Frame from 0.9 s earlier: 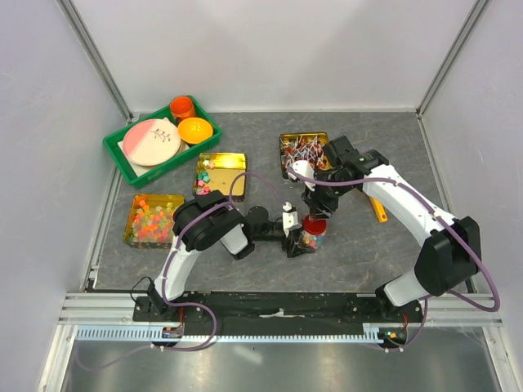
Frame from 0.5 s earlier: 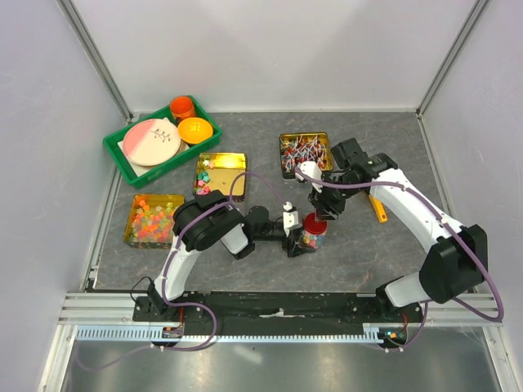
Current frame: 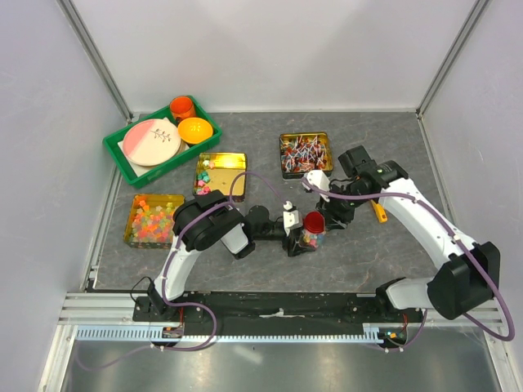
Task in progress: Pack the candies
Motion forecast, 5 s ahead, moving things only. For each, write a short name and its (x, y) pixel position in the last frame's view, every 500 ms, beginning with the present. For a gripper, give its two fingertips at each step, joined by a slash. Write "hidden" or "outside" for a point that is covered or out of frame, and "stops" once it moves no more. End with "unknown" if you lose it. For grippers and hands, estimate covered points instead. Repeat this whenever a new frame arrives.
robot's right gripper: (325, 229)/(326, 218) (312, 214)/(314, 203) (305, 213)/(306, 206) (312, 212)/(313, 209) (322, 214)/(323, 211) (330, 226)/(330, 223) (316, 211)/(317, 205) (303, 209)/(304, 204) (309, 208)/(310, 206) (316, 207)/(316, 204) (315, 207)/(315, 204)

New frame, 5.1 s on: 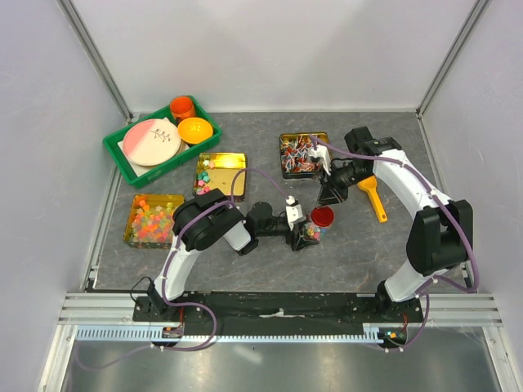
red jar lid: (322, 216) (319, 216) (316, 209) (315, 208) (316, 208) (320, 207) (316, 208) (317, 208) (316, 208) (313, 210) (310, 212)
robot's left gripper: (315, 221)/(319, 241) (314, 222)/(318, 241) (311, 216)/(317, 234) (311, 216)/(317, 234) (311, 215)/(317, 234) (312, 215)/(318, 233) (312, 215)/(317, 234) (313, 216)/(318, 235) (310, 217)/(316, 235) (283, 214)/(291, 235) (265, 191)/(274, 213)
robot's right gripper: (317, 206)/(317, 204) (326, 211)/(327, 209) (333, 224)/(333, 221) (305, 200)/(306, 196) (303, 201)/(304, 198) (312, 196)/(313, 193) (315, 199)/(316, 196) (325, 207)/(326, 204) (333, 214)/(335, 209) (339, 221)/(349, 198) (349, 197)/(371, 174)

